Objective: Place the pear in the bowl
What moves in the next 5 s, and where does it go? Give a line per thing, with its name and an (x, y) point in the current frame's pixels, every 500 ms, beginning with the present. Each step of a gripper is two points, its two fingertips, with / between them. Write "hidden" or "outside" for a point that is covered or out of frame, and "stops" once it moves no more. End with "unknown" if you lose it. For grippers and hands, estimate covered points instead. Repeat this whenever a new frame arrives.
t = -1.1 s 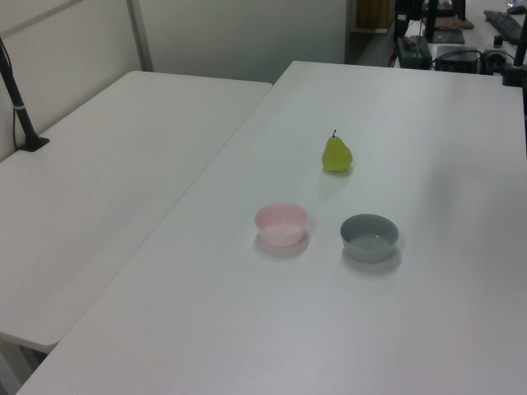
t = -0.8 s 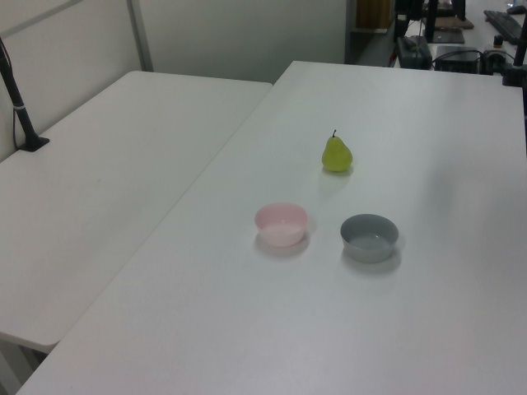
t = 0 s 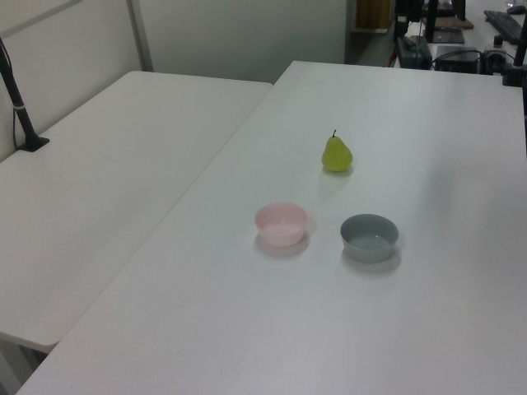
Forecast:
green pear: (337, 156) (337, 156) (337, 156) (337, 156) (337, 156) (337, 156) (336, 156) (336, 154) (332, 134) (323, 96) (301, 138)
gripper: (416, 22)/(403, 32) (414, 25)/(402, 36) (411, 35)/(400, 46) (384, 61)/(375, 75) (358, 98)/(349, 115) (348, 128)/(340, 147) (339, 147)/(333, 167) (338, 154)/(334, 171) (335, 124)/(329, 140) (325, 96)/(318, 111) (304, 133)/(297, 151)

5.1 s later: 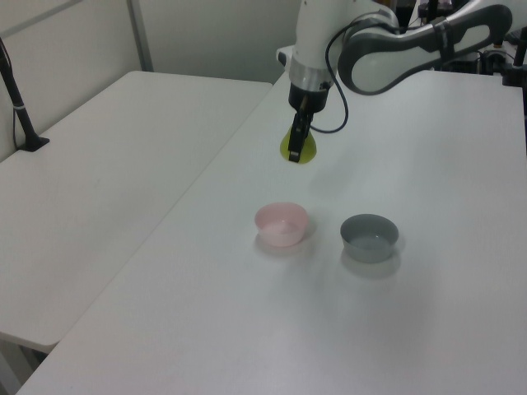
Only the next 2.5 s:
green pear: (298, 144) (282, 191) (283, 215) (288, 218) stops
gripper: (301, 141)/(294, 159) (284, 187)/(278, 208) (283, 210)/(279, 233) (283, 202)/(277, 230) (288, 150)/(278, 175) (333, 88)/(318, 108)

